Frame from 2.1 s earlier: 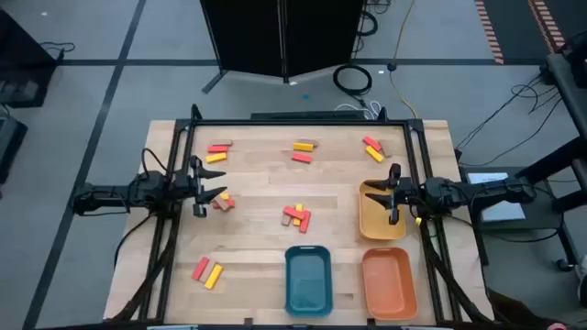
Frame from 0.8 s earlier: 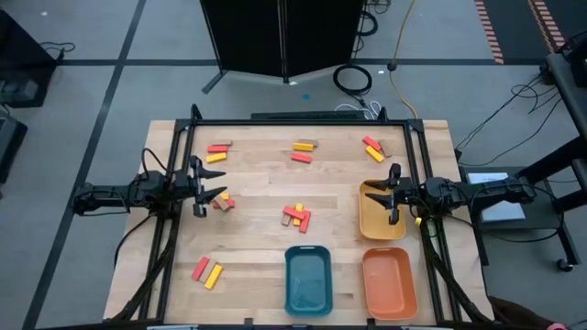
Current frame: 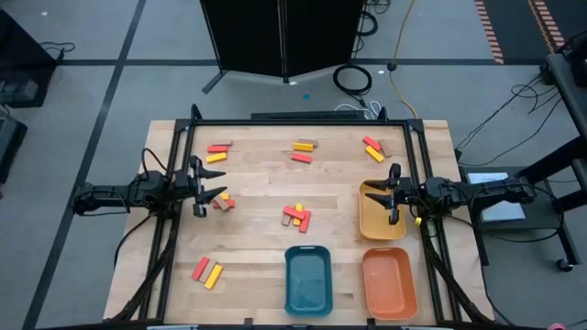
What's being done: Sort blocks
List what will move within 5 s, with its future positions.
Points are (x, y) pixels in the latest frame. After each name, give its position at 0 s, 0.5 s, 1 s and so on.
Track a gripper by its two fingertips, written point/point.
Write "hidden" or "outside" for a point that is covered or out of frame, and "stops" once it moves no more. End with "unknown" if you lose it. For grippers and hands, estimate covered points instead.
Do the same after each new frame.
robot's left gripper: (226, 175)/(228, 188) (226, 175)/(228, 188) (226, 175)/(228, 188) (226, 175)/(228, 188) (226, 175)/(228, 188) (227, 181)/(225, 191) (224, 178)/(220, 188) (232, 177)/(231, 189) (251, 191)/(251, 204) (260, 203)/(261, 215) (261, 203)/(261, 216)
robot's right gripper: (365, 193)/(366, 188) (365, 193)/(366, 188) (365, 193)/(366, 188) (365, 193)/(366, 188) (365, 193)/(366, 188) (367, 190)/(367, 185) (368, 182)/(369, 177) (371, 163)/(373, 158) (331, 180)/(332, 174) (314, 195)/(315, 184) (309, 199)/(310, 183)

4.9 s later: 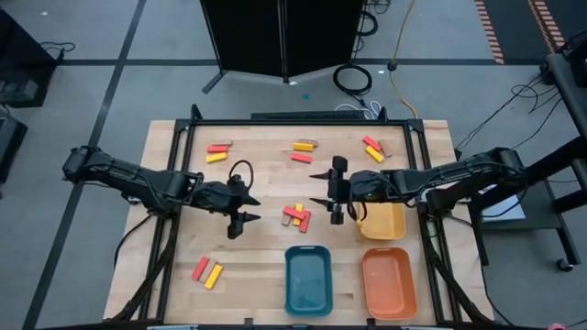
brown wooden block: hidden hidden hidden hidden hidden hidden hidden (260, 227) (274, 245) (289, 266) (301, 276)
robot's left gripper: (261, 204)/(262, 217) (259, 208)/(259, 221) (231, 193)/(229, 205) (219, 191)/(216, 202) (223, 194)/(218, 204) (225, 198)/(219, 208) (223, 200)/(221, 204) (247, 214)/(246, 220) (281, 248)/(281, 253) (296, 267)/(297, 271) (306, 273)/(309, 275)
robot's right gripper: (310, 196)/(311, 181) (311, 203)/(311, 188) (310, 204)/(311, 189) (307, 205)/(307, 190) (306, 201)/(307, 186) (306, 201)/(307, 186) (306, 201)/(307, 186) (305, 201)/(307, 187) (320, 232)/(321, 218) (335, 269)/(334, 254) (342, 277)/(340, 262)

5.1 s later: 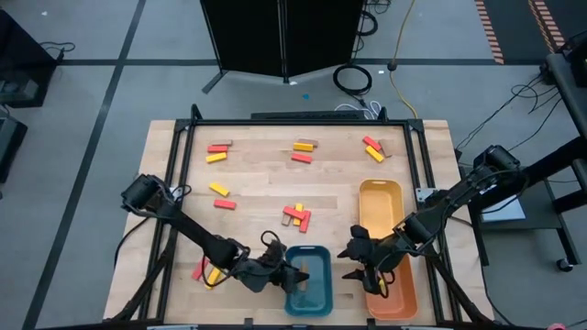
brown wooden block: (304, 278) (304, 274) (311, 270) stops
yellow block: (214, 276) (214, 276) (214, 276) (214, 276) hidden hidden hidden (218, 280) (221, 285) stops
robot's left gripper: (306, 273)/(309, 275) (303, 267)/(308, 269) (302, 271)/(309, 280) (237, 248)/(245, 261) (200, 262)/(211, 273) (202, 261)/(210, 270) (205, 262)/(212, 269) (209, 265)/(216, 272) (205, 257)/(212, 265) (209, 256)/(216, 264) (210, 257)/(216, 265)
robot's right gripper: (342, 277)/(340, 262) (340, 272)/(337, 256) (339, 270)/(337, 254) (337, 265)/(335, 249) (331, 253)/(331, 237) stops

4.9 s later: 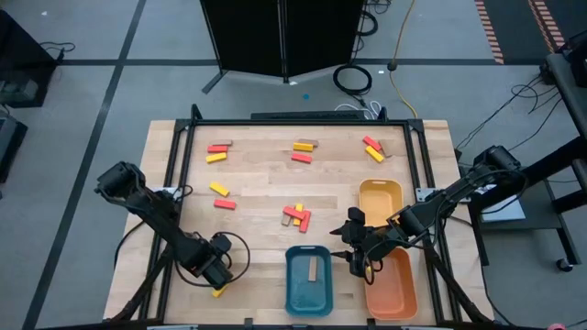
brown wooden block: hidden hidden hidden hidden hidden hidden hidden (297, 269) (301, 278) (312, 295) (314, 298)
robot's left gripper: (210, 257)/(216, 265) (225, 256)/(231, 264) (226, 248)/(231, 257) (224, 248)/(229, 257) (224, 252)/(230, 260) (226, 254)/(228, 259) (256, 260)/(258, 264) (301, 263)/(302, 266) (304, 275)/(306, 278) (304, 277)/(309, 285) (302, 242)/(306, 255)

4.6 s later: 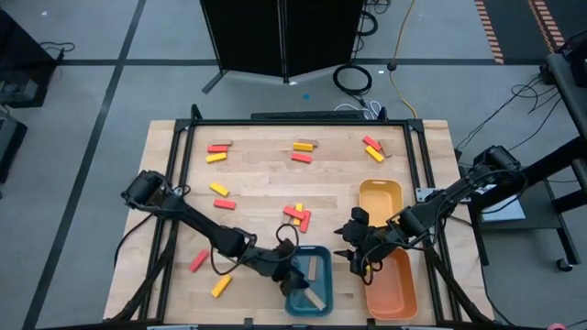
robot's left gripper: (305, 277)/(310, 286) (299, 226)/(302, 239) (271, 173)/(277, 185) (229, 137)/(234, 148) (226, 137)/(227, 148) (227, 135)/(229, 146) (229, 138)/(230, 149) (230, 144)/(230, 148) (241, 133)/(242, 136) (284, 137)/(284, 139) (308, 206)/(307, 210)
robot's right gripper: (334, 252)/(335, 237) (335, 252)/(335, 237) (329, 226)/(330, 211) (328, 213)/(330, 199) (333, 213)/(336, 199) stops

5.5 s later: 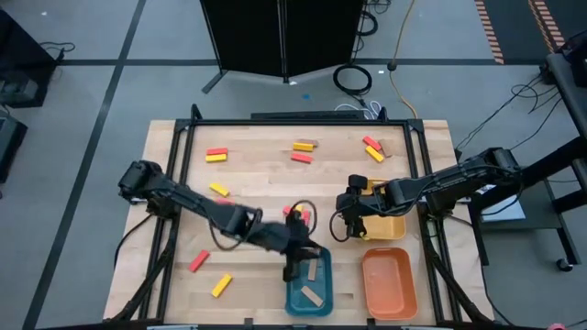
robot's left gripper: (321, 249)/(321, 254) (318, 257)/(320, 261) (316, 262)/(321, 272) (304, 220)/(306, 231) (286, 168)/(288, 177) (277, 151)/(279, 159) stops
robot's right gripper: (339, 215)/(340, 201) (345, 218)/(345, 204) (344, 218)/(344, 204) (336, 208)/(336, 194) (321, 159)/(324, 147) (317, 147)/(320, 136) (312, 149)/(315, 139) (315, 148)/(317, 137) (314, 150)/(315, 140) (316, 146)/(316, 145) (320, 139)/(320, 139)

